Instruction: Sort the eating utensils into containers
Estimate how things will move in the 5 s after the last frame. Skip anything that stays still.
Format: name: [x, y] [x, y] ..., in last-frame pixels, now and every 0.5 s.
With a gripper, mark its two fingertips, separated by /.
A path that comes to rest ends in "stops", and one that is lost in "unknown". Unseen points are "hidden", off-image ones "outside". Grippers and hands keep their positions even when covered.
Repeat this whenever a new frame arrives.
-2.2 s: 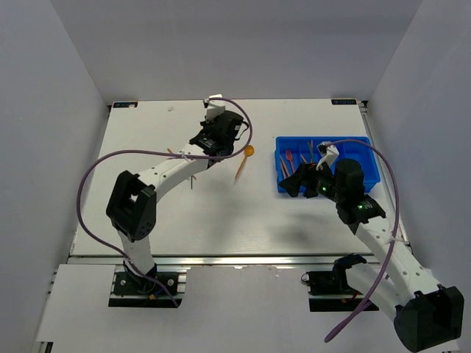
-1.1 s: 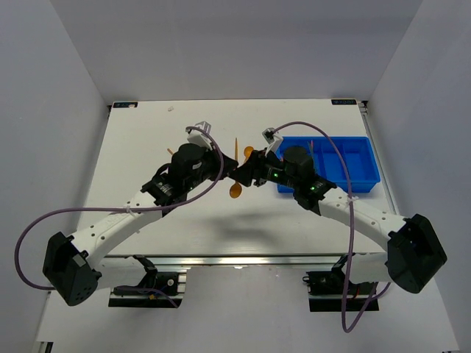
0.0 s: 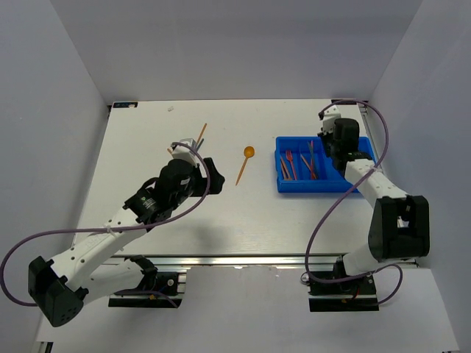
orange spoon: [245, 165] [245, 165] [245, 165] [245, 165] [243, 170] [238, 183] [233, 196] [247, 188] [248, 189] [249, 189] hidden
robot's left gripper: [200, 179]/[223, 178] [203, 185]/[225, 186] [202, 184]/[225, 185] [229, 164]/[248, 165] [241, 161]/[246, 162] [240, 170]/[240, 170] [235, 190]/[235, 190] [249, 181]/[249, 181] [249, 183]/[249, 183] [250, 182]/[250, 182] [202, 167]/[225, 162]
robot's right gripper: [331, 143]/[332, 143] [331, 154]/[332, 153] [326, 148]/[348, 140] [307, 130]/[330, 127] [307, 162]/[329, 160] [294, 169]/[312, 166] [256, 202]/[268, 200] [246, 196]/[254, 195] [253, 185]/[262, 185] [246, 194]/[246, 194] [306, 157]/[306, 157]

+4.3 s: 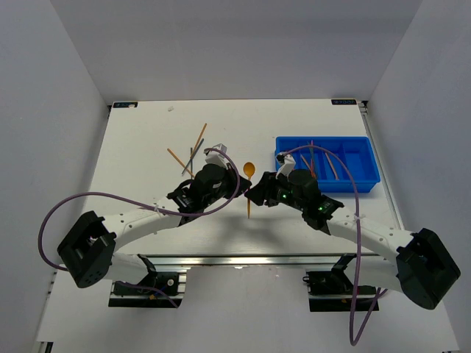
orange spoon: [249, 189] hidden hidden hidden [331, 163] [332, 165] hidden [332, 165] stops
orange chopstick: [198, 142] [198, 142] [198, 142] [198, 142] [198, 142] [198, 142] [198, 142] [198, 142] [197, 142] [198, 137] [203, 131]
dark blue chopstick: [193, 157] [193, 157] [193, 157] [193, 157] [193, 157] [193, 157] [193, 157] [193, 157] [196, 156] [229, 155] [232, 152]
robot's left gripper: [250, 183]/[250, 183] [229, 177]/[251, 172] [176, 176]/[202, 173] [171, 187]/[197, 187] [169, 186]/[196, 187] [172, 179]/[199, 178] [179, 138]/[199, 135] [194, 136]/[206, 137] [198, 132]/[202, 132] [197, 129]/[197, 129] [197, 126]/[197, 126]
robot's right gripper: [245, 193]/[253, 191] [264, 177]/[264, 177] [334, 145]/[334, 145] [335, 152]/[336, 151] [335, 153]/[338, 152] [318, 145]/[342, 141] [284, 162]/[300, 160] [287, 185]/[301, 182] [286, 189]/[299, 186] [286, 190]/[298, 186] [276, 187]/[287, 183]

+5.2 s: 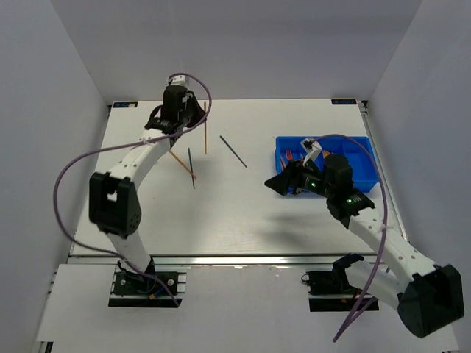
orange chopstick: [205, 128] [241, 161] [254, 155] hidden hidden hidden hidden hidden hidden [366, 159] hidden
robot's left gripper: [206, 115]/[206, 115] [244, 146]/[244, 146] [248, 143]/[248, 143] [208, 151]/[231, 146] [190, 183]/[214, 183] [186, 181]/[210, 182] [187, 182]/[211, 183] [187, 182]/[211, 183] [188, 182]/[211, 183] [196, 175]/[220, 171] [219, 138]/[241, 131]
robot's right gripper: [265, 182]/[275, 179] [238, 164]/[248, 161] [238, 165]/[241, 164] [312, 149]/[312, 149] [359, 159]/[359, 159] [362, 161]/[362, 161] [368, 152]/[368, 152] [365, 161]/[367, 160] [361, 156]/[370, 153] [345, 120]/[362, 121] [307, 152]/[327, 157]

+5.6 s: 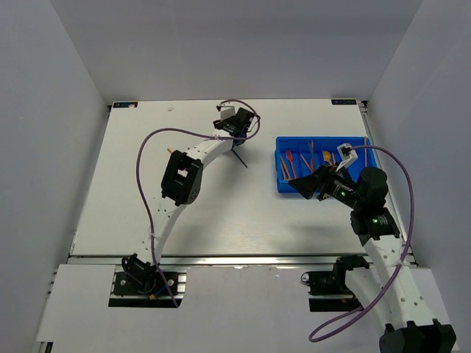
dark blue chopstick: [234, 152] [232, 157] [229, 177] [233, 186] [236, 190] [238, 191] hidden hidden hidden hidden [352, 168]
robot's left gripper: [220, 139]/[231, 135] [225, 140]/[225, 140] [224, 166]/[225, 166] [232, 167]/[233, 167] [233, 165]/[234, 165] [213, 168]/[235, 161] [173, 165]/[199, 160] [168, 187]/[194, 187] [168, 186]/[194, 185] [162, 177]/[185, 167] [162, 153]/[178, 141]
robot's right gripper: [289, 181]/[301, 179] [289, 182]/[300, 179] [263, 194]/[277, 191] [238, 192]/[250, 191] [228, 183]/[235, 183] [246, 177]/[247, 177] [346, 136]/[346, 136] [355, 141]/[356, 141] [351, 144]/[371, 143] [320, 110]/[345, 112] [280, 170]/[298, 169]

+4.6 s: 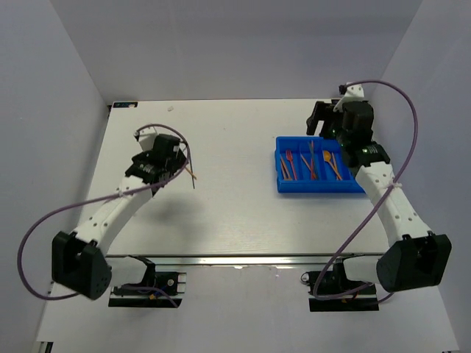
orange chopstick: [182, 164] [182, 164] [182, 164] [180, 174] [206, 185] [223, 187] [300, 154] hidden hidden [355, 166] hidden
robot's left gripper: [156, 172]/[178, 159] [165, 153]/[179, 143] [169, 158]/[175, 153] [167, 168]/[167, 168] [207, 164]/[207, 164] [223, 170]/[223, 169] [186, 163]/[210, 157] [176, 191]/[201, 191] [177, 189]/[202, 190] [177, 183]/[201, 177] [178, 150]/[194, 143]
robot's right gripper: [308, 120]/[332, 121] [279, 173]/[297, 172] [279, 180]/[296, 178] [271, 185]/[287, 181] [225, 197]/[240, 193] [220, 185]/[222, 185] [302, 149]/[302, 149] [355, 144]/[355, 144] [356, 145]/[362, 145] [348, 128]/[372, 132] [291, 162]/[309, 162]

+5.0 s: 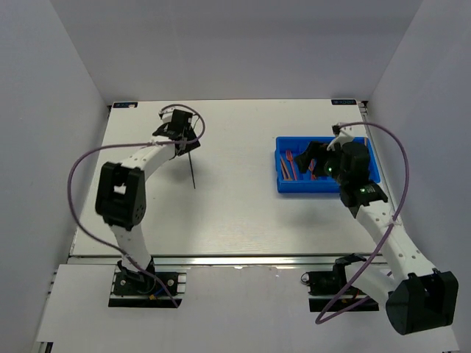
dark blue chopstick: [191, 168] [191, 168] [197, 184] [212, 196] [230, 199] hidden hidden hidden [356, 166] hidden hidden
robot's left gripper: [175, 153]/[193, 146] [186, 151]/[193, 149] [189, 157]/[189, 157] [220, 175]/[220, 175] [227, 173]/[227, 173] [189, 168]/[213, 163] [173, 188]/[198, 188] [175, 188]/[200, 189] [175, 188]/[200, 189] [137, 182]/[163, 172] [122, 181]/[148, 168]
robot's right gripper: [295, 157]/[314, 157] [287, 170]/[302, 168] [279, 174]/[293, 172] [234, 200]/[247, 196] [221, 191]/[231, 190] [277, 161]/[277, 161] [360, 133]/[360, 133] [363, 137]/[366, 137] [356, 139]/[378, 142] [330, 141]/[355, 143] [321, 166]/[345, 168]

